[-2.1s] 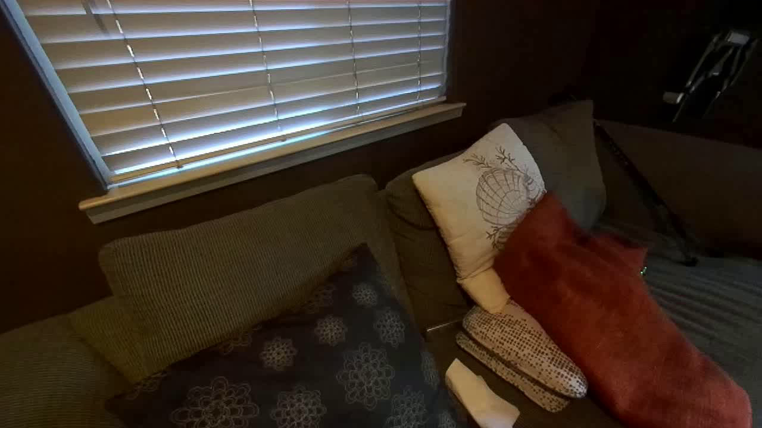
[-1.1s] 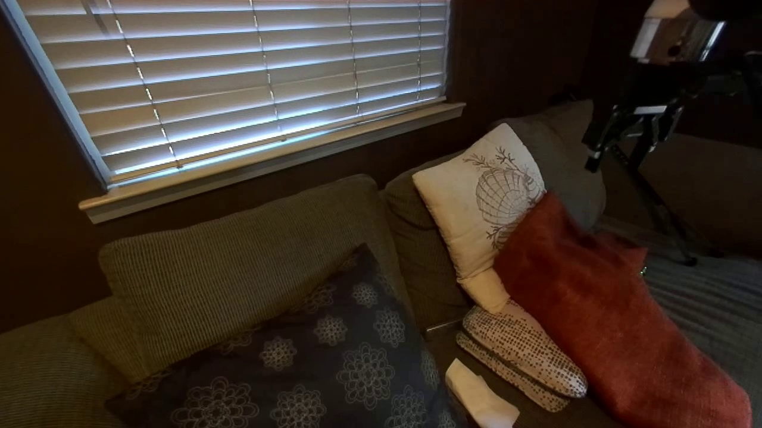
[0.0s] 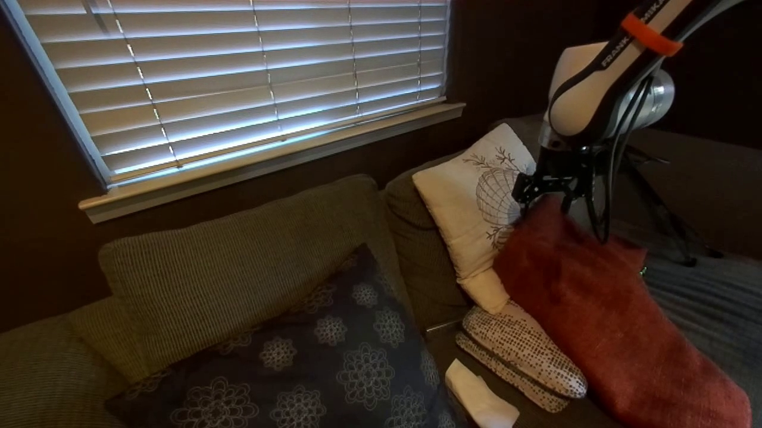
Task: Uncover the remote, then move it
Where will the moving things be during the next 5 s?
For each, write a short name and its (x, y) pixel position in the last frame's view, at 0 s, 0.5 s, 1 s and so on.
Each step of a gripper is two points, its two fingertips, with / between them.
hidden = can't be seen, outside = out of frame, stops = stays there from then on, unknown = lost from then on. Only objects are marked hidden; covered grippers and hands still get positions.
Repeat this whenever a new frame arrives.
red towel: (607, 316) (607, 317) (607, 318) (608, 319) (613, 322) (621, 325) (628, 326) (632, 328) (637, 329) stops
gripper: (562, 212)/(525, 215) (553, 225)/(517, 229) (548, 234)/(511, 238) (545, 242)/(526, 245) (550, 246)/(547, 246) (598, 232)/(596, 234) (645, 226)/(643, 228) (669, 217)/(666, 220) (665, 219)/(662, 221) (655, 214)/(653, 216) (656, 215)/(655, 217)

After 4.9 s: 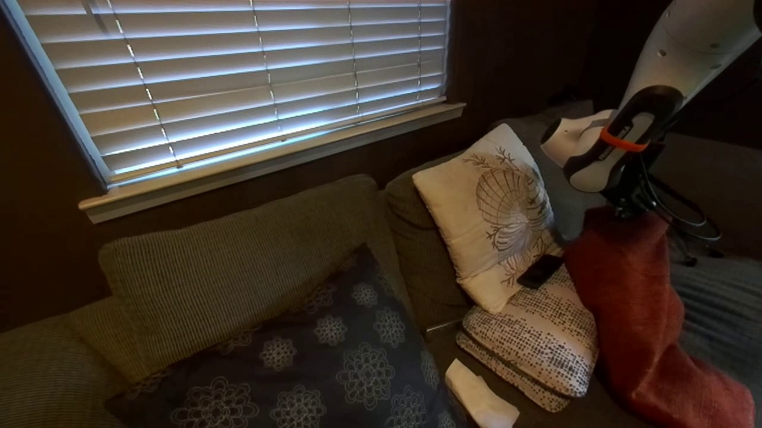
gripper: (656, 214)/(655, 216) (635, 208)/(626, 220) (619, 202)/(600, 224) (615, 234)/(585, 249) (587, 247)/(549, 249) (568, 245)/(528, 239) (566, 252)/(527, 245) (565, 255)/(527, 249) (560, 274)/(522, 269) (554, 273)/(518, 271) (553, 276)/(518, 275)

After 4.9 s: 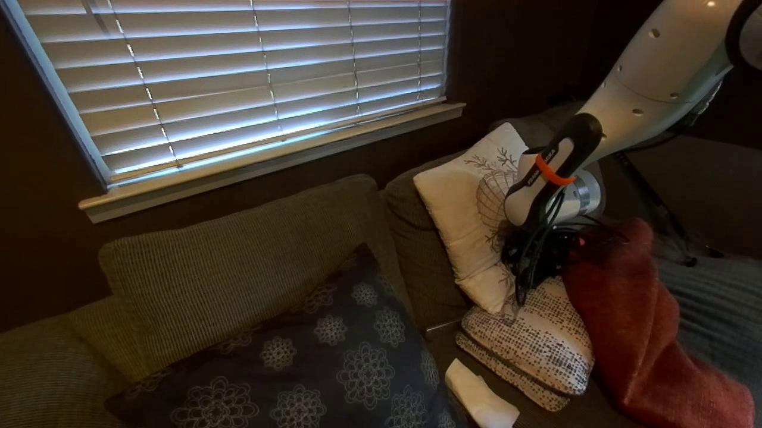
black remote control: (541, 271) (541, 272) (541, 272) (541, 272) (539, 273) (542, 282) (545, 298) (547, 319) (546, 329) (541, 329) (537, 330)
gripper: (552, 275)/(516, 274) (552, 278)/(521, 279) (551, 280)/(525, 281) (558, 282)/(525, 283) (551, 283)/(527, 284) (552, 288)/(527, 289) (555, 309)/(528, 311) (571, 328)/(543, 336) (573, 329)/(550, 344) (561, 326)/(544, 345) (555, 329)/(543, 351)

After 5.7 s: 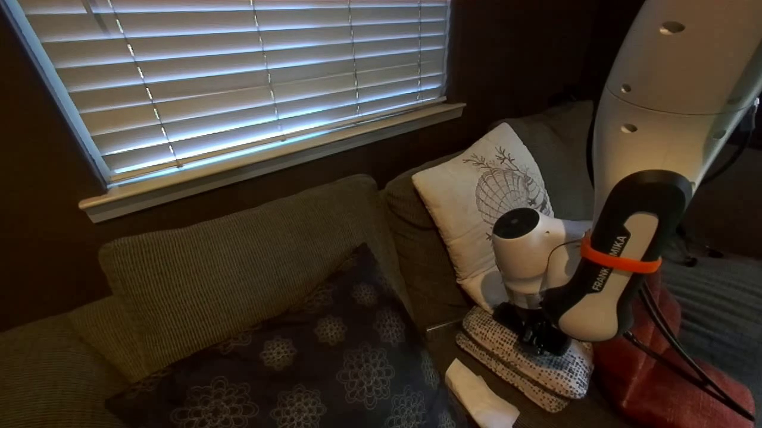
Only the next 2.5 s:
gripper: (545, 327)/(537, 350) (541, 314)/(529, 347) (566, 300)/(552, 331) (586, 256)/(566, 280) (612, 211)/(581, 225) (653, 181)/(614, 188)

